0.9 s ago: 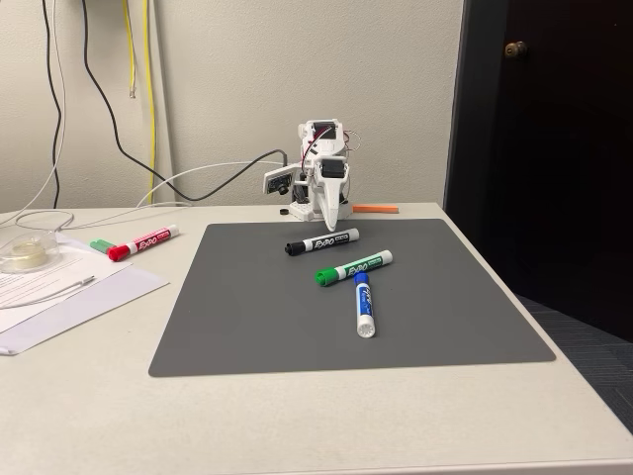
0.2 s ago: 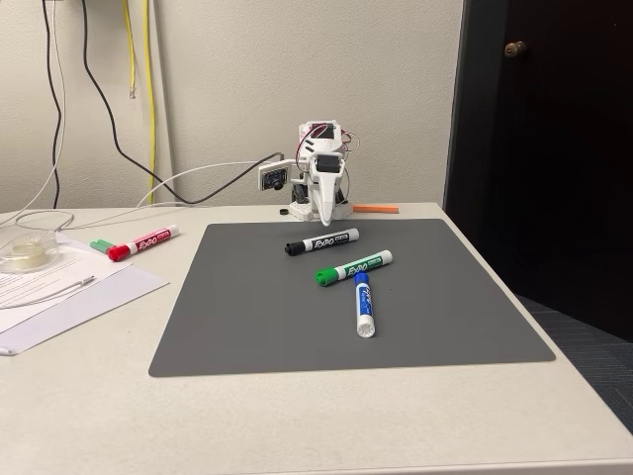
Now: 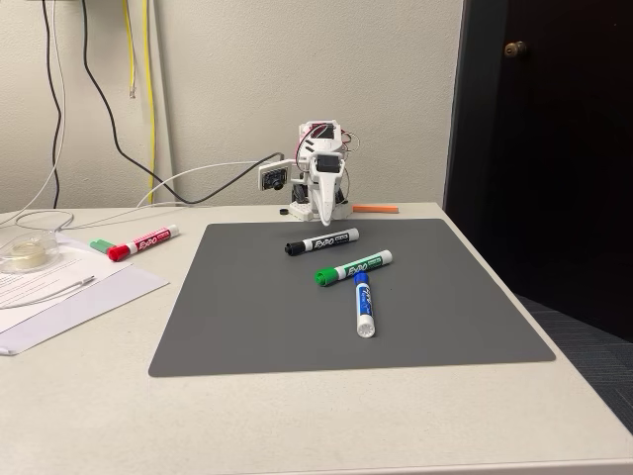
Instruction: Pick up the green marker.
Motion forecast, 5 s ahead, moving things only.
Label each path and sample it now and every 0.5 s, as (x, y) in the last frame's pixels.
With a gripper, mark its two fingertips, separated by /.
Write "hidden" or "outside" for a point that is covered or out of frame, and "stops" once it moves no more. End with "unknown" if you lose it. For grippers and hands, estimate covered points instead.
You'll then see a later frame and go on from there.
green Expo marker: (354, 268) (354, 268) (354, 268) (354, 268) (354, 268) (354, 268) (354, 268) (354, 268) (351, 267) (345, 241) (335, 205)
white robot gripper: (325, 225)/(327, 224) (319, 224)/(320, 223) (319, 222)/(320, 221) (318, 239)/(319, 240) (322, 241)/(326, 241) (329, 250)/(341, 251) (337, 258)/(355, 261) (345, 265)/(364, 270) (345, 264)/(359, 269) (342, 241)/(351, 245) (334, 207)/(339, 208)

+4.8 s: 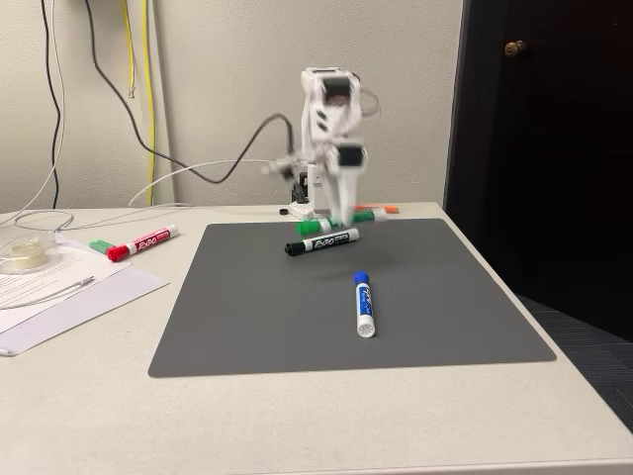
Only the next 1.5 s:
green Expo marker: (341, 221) (326, 182) (311, 143) (296, 104)
white robot gripper: (339, 222)/(345, 226) (325, 185)/(329, 183) (311, 148)/(313, 140) (297, 112)/(297, 97)

